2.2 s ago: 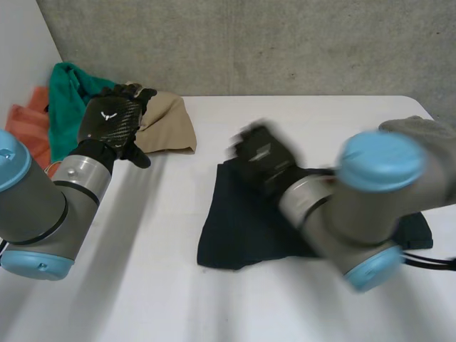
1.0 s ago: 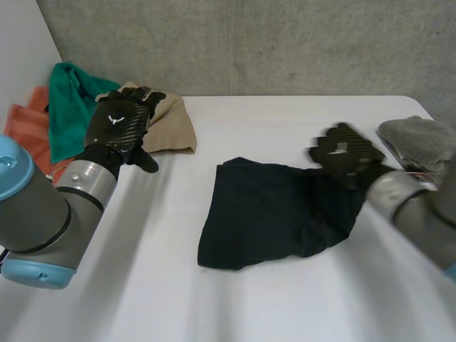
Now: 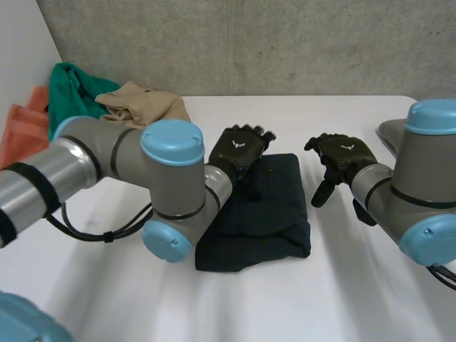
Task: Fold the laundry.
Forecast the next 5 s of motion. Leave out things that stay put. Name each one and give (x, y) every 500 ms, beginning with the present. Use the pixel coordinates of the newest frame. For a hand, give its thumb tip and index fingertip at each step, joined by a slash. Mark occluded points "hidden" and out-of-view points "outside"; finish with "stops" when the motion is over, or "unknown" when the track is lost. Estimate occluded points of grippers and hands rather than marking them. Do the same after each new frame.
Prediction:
dark navy shorts: (252, 215) (247, 219) (247, 216) (244, 216) (246, 194) (306, 133) (408, 106) (427, 129) (427, 134) stops
left robot hand: (256, 197)/(274, 137) (222, 212)/(229, 178) (224, 163)/(252, 93) (225, 179)/(268, 110) (222, 180)/(267, 109) (222, 172)/(264, 98) (236, 176)/(283, 99) (245, 184)/(294, 105) (180, 131)/(205, 53) (104, 91)/(107, 21) (68, 151)/(78, 109)
right robot hand: (316, 204)/(306, 148) (289, 229)/(281, 181) (300, 204)/(280, 137) (269, 262)/(244, 202) (259, 218)/(244, 181) (326, 143)/(313, 98) outside outside outside (412, 109)/(409, 33) (329, 223)/(299, 166)

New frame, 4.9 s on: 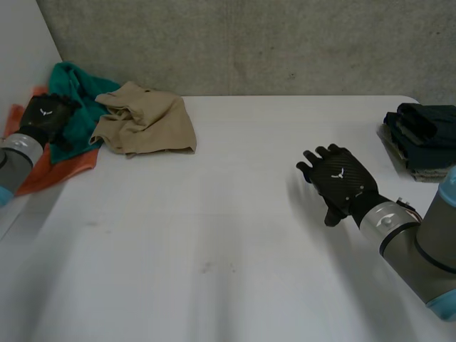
khaki shorts: (146, 122) (146, 122) (146, 122) (146, 121) (145, 125) (205, 203) (223, 222) (229, 227) (237, 217) (244, 208) (245, 203)
left robot hand: (69, 148)/(79, 105) (61, 164)/(74, 126) (92, 158)/(103, 124) (123, 152)/(132, 123) (132, 125)/(143, 90) (300, 246)/(327, 197) (264, 241)/(290, 198) (178, 204)/(197, 172) (245, 193)/(276, 149) (312, 182)/(354, 126) (257, 194)/(289, 141)
right robot hand: (329, 223)/(299, 165) (330, 225)/(300, 167) (330, 227)/(300, 169) (331, 228)/(301, 171) (335, 225)/(307, 167) (370, 203)/(352, 143) (359, 218)/(338, 157) (337, 242)/(309, 181) (368, 217)/(349, 153) (399, 192)/(389, 125) (380, 202)/(367, 149)

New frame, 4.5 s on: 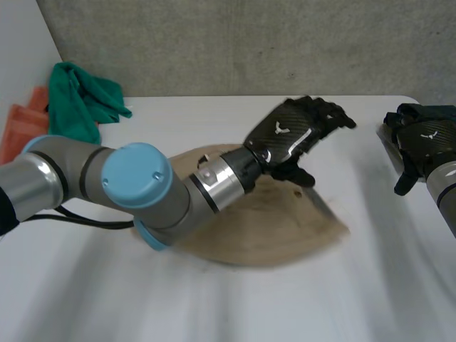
khaki shorts: (244, 208) (245, 203) (245, 198) (244, 207) (241, 152) (248, 91) (256, 183) (255, 234) (251, 246) stops
left robot hand: (312, 182)/(354, 126) (257, 194)/(289, 141) (202, 205)/(225, 156) (169, 212)/(188, 168) (168, 214)/(191, 171) outside (176, 219)/(200, 173) (155, 248)/(188, 188) (169, 222)/(191, 189) (169, 206)/(183, 180) (165, 241)/(181, 212)
right robot hand: (399, 192)/(389, 125) (380, 202)/(367, 149) (362, 213)/(345, 173) (356, 226)/(330, 193) (363, 237)/(328, 202) outside (336, 222)/(314, 191) (360, 284)/(330, 256) (362, 292)/(330, 261) (358, 296)/(329, 266) (358, 292)/(329, 260)

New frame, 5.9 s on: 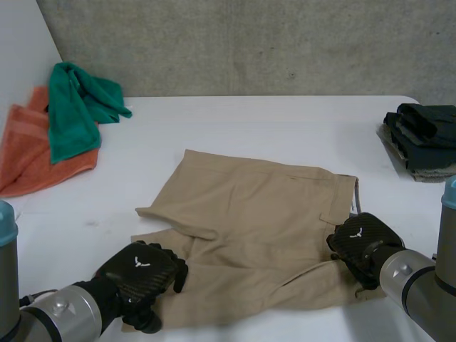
khaki shorts: (249, 240) (251, 238) (255, 213) (262, 182) (258, 191) (260, 191) (285, 200) (246, 202) (247, 206) (248, 208) (256, 201)
left robot hand: (156, 327)/(178, 289) (157, 291)/(176, 261) (180, 186)/(198, 152) (202, 150)/(216, 118) (200, 143)/(221, 78) (200, 170)/(220, 105) (185, 161)/(204, 90) (169, 163)/(182, 93) (218, 184)/(238, 121) (222, 172)/(251, 105) (227, 171)/(265, 103)
right robot hand: (360, 282)/(331, 244) (369, 290)/(335, 255) (362, 221)/(336, 188) (338, 164)/(329, 133) (354, 232)/(335, 176) (351, 223)/(346, 194) (376, 201)/(352, 169) (220, 220)/(196, 188) (288, 195)/(268, 136) (294, 202)/(274, 137) (301, 198)/(283, 138)

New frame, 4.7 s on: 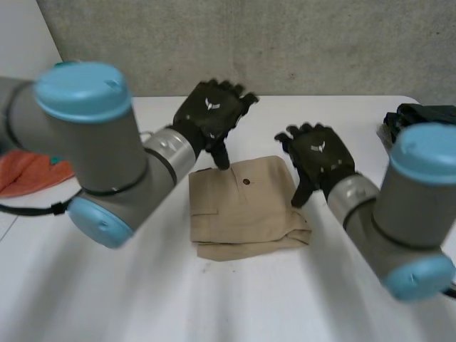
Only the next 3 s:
khaki shorts: (248, 209) (261, 196) (274, 182) (306, 158) (413, 95) (434, 96) (432, 114)
left robot hand: (224, 167)/(256, 99) (229, 175)/(270, 105) (234, 183)/(284, 112) (238, 187)/(296, 115) (239, 180)/(297, 105) (242, 181)/(300, 105) (246, 184)/(304, 106)
right robot hand: (296, 204)/(276, 138) (303, 194)/(287, 138) (310, 183)/(297, 139) (316, 174)/(306, 139) outside outside outside

